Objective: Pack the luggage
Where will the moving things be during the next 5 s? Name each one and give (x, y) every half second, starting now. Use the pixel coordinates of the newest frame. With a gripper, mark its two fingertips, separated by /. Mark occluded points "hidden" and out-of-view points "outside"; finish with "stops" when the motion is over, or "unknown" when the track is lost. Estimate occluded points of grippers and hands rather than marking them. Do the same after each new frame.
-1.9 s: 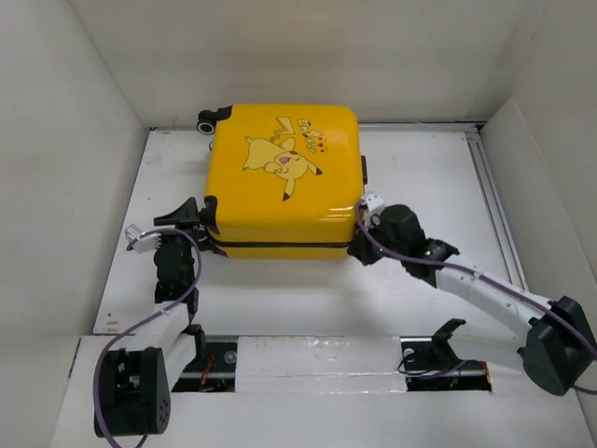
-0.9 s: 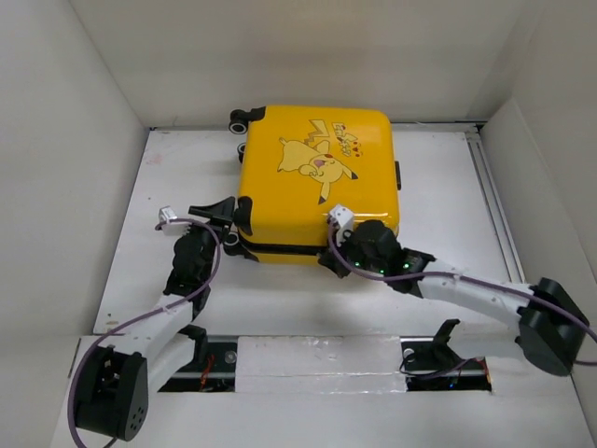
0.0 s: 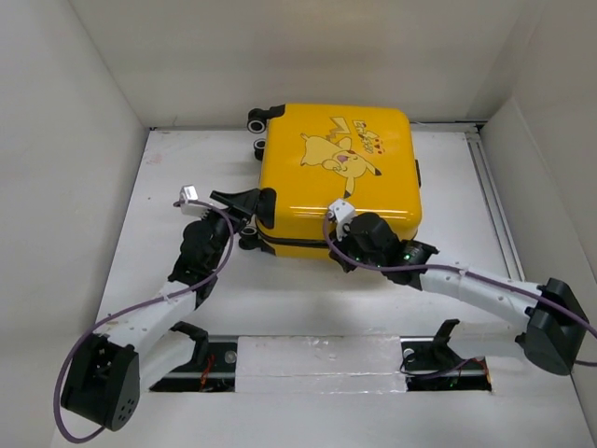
yellow Pikachu suitcase: (337, 181) (327, 188) (341, 187) (343, 188) (343, 188) (343, 188) (347, 189) (353, 191) (333, 178) (326, 173) (327, 173)
robot's left gripper: (251, 201)/(260, 190) (233, 215)/(245, 203) (254, 219)/(262, 215) (256, 217)/(258, 217) (256, 233)/(275, 225) (265, 237)/(280, 231) (273, 236)/(281, 231) (269, 223)/(270, 222) (248, 234)/(267, 229) (253, 240)/(270, 231) (251, 230)/(261, 224)
robot's right gripper: (326, 256)/(326, 256) (324, 261)/(324, 261) (367, 255)/(367, 255) (375, 247)/(375, 247) (350, 260)/(363, 253) (350, 257)/(357, 253) (363, 254)/(363, 254) (389, 257)/(389, 257) (343, 239)/(343, 239) (336, 238)/(336, 238) (338, 239)/(338, 239)

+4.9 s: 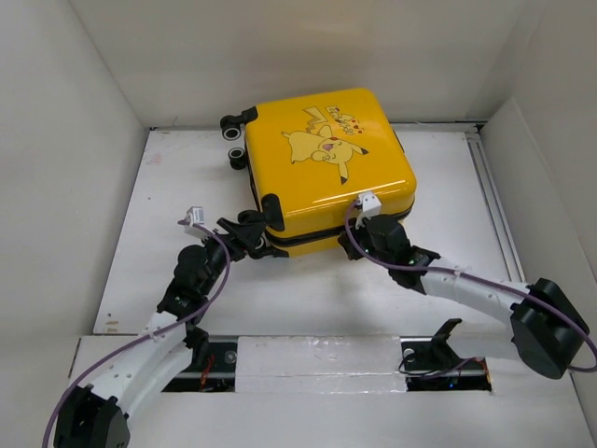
robot's left gripper: (250, 230)/(262, 223) (250, 230)/(260, 225) (250, 230)/(261, 226) (252, 226)/(263, 221) (262, 227)/(273, 222) stops
robot's right gripper: (337, 239)/(337, 239) (342, 239)/(342, 239) (379, 231)/(379, 231) (321, 242)/(321, 242) (297, 258)/(297, 258) (335, 250)/(346, 244) (326, 241)/(338, 233) (323, 236)/(331, 231) (321, 237)/(335, 230) (333, 231)/(350, 227) (339, 226)/(356, 221)

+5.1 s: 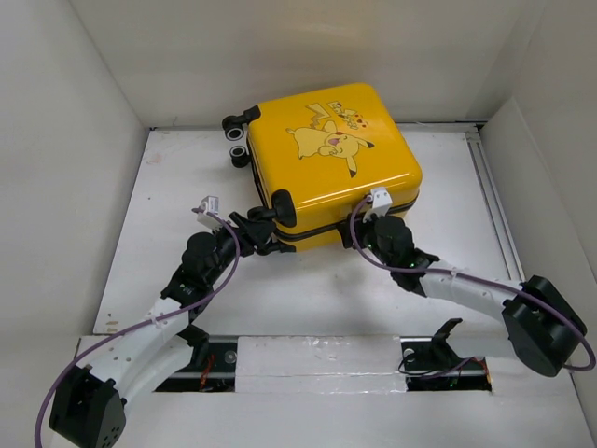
yellow Pikachu suitcase: (330, 167) (330, 167) (329, 167) (329, 167) (330, 169) (331, 169) (341, 172) stops
robot's left gripper: (263, 227)/(274, 223) (263, 227)/(274, 222) (262, 226)/(272, 222) (261, 226)/(272, 223) (267, 230)/(278, 226) (275, 234)/(286, 231) (315, 249)/(332, 251) (249, 167)/(273, 154) (209, 185)/(219, 161) (223, 168)/(228, 148) (231, 173)/(235, 154)
robot's right gripper: (337, 226)/(351, 221) (336, 228)/(345, 224) (337, 225)/(337, 225) (363, 224)/(363, 224) (318, 243)/(318, 243) (280, 247)/(280, 247) (322, 259)/(322, 259) (325, 258)/(325, 258) (323, 258)/(323, 258) stops

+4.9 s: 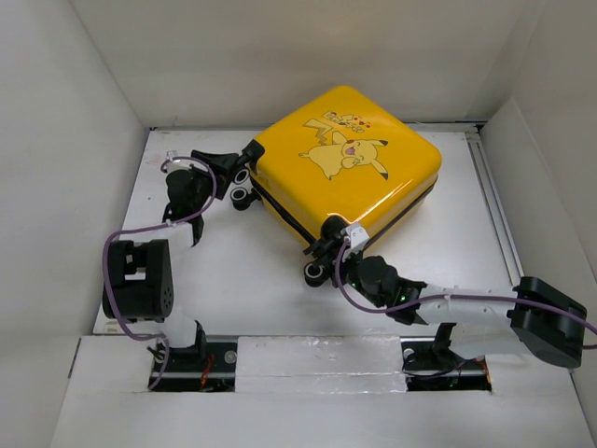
yellow Pikachu suitcase: (342, 173) (342, 173) (340, 171) (325, 158) (334, 162) (337, 164) stops
robot's left gripper: (230, 174)/(235, 154) (231, 166)/(232, 154) (233, 166)/(233, 154) (240, 197)/(244, 188) (269, 217)/(276, 210) (275, 222)/(284, 217) (278, 223)/(288, 218) (283, 223)/(292, 219) stops
robot's right gripper: (320, 258)/(320, 258) (320, 258)/(320, 258) (320, 256)/(320, 256) (370, 223)/(370, 223) (341, 223)/(341, 223) (328, 236)/(328, 236) (338, 244)/(339, 244) (320, 240)/(333, 232) (327, 235)/(344, 227) stops

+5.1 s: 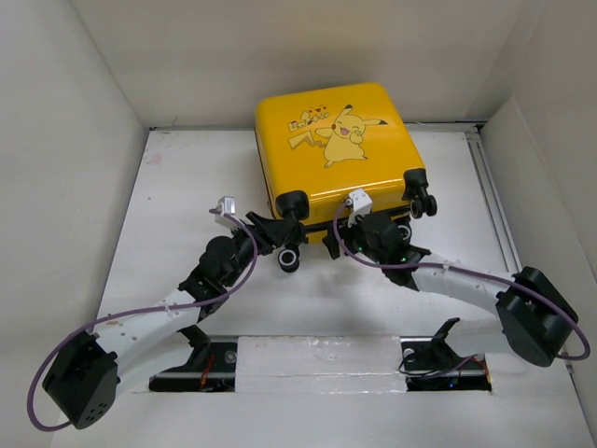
robot's left gripper: (283, 224)/(293, 219) (283, 224)/(293, 219) (284, 224)/(294, 220) (286, 224)/(295, 220) (286, 224)/(296, 221) (297, 224)/(308, 221) (291, 213)/(301, 208) (294, 223)/(307, 218) (262, 225)/(272, 222) (279, 250)/(289, 249) (295, 239)/(304, 239)
robot's right gripper: (324, 237)/(346, 226) (326, 232)/(330, 230) (328, 230)/(328, 230) (321, 235)/(332, 228) (330, 227)/(330, 227) (303, 241)/(303, 241) (286, 228)/(286, 228) (279, 274)/(293, 263) (291, 269)/(310, 253) (297, 231)/(326, 216) (297, 229)/(316, 218)

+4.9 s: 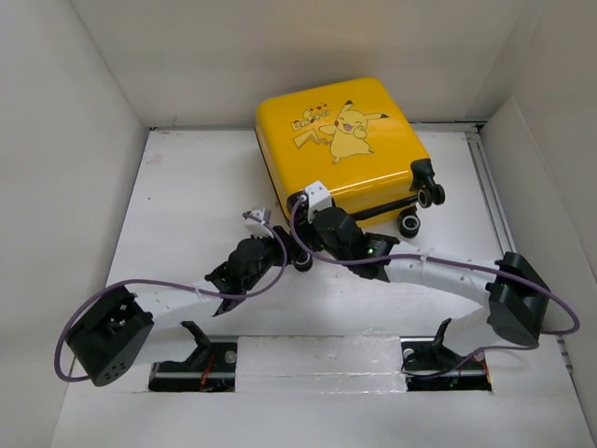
robot's left gripper: (294, 239)/(303, 239) (294, 237)/(304, 237) (300, 233)/(306, 233) (300, 232)/(303, 232) (262, 218)/(264, 217) (288, 230)/(293, 230) (298, 240)/(306, 242) (304, 237)/(307, 237) (290, 230)/(292, 230) (279, 213)/(282, 213) (216, 203)/(241, 185)
robot's right gripper: (298, 231)/(317, 219) (296, 231)/(314, 219) (293, 234)/(310, 222) (293, 234)/(310, 222) (305, 238)/(321, 227) (305, 239)/(321, 227) (304, 239)/(320, 228) (304, 239)/(319, 227) (305, 239)/(320, 228) (302, 239)/(317, 228) (284, 235)/(300, 224)

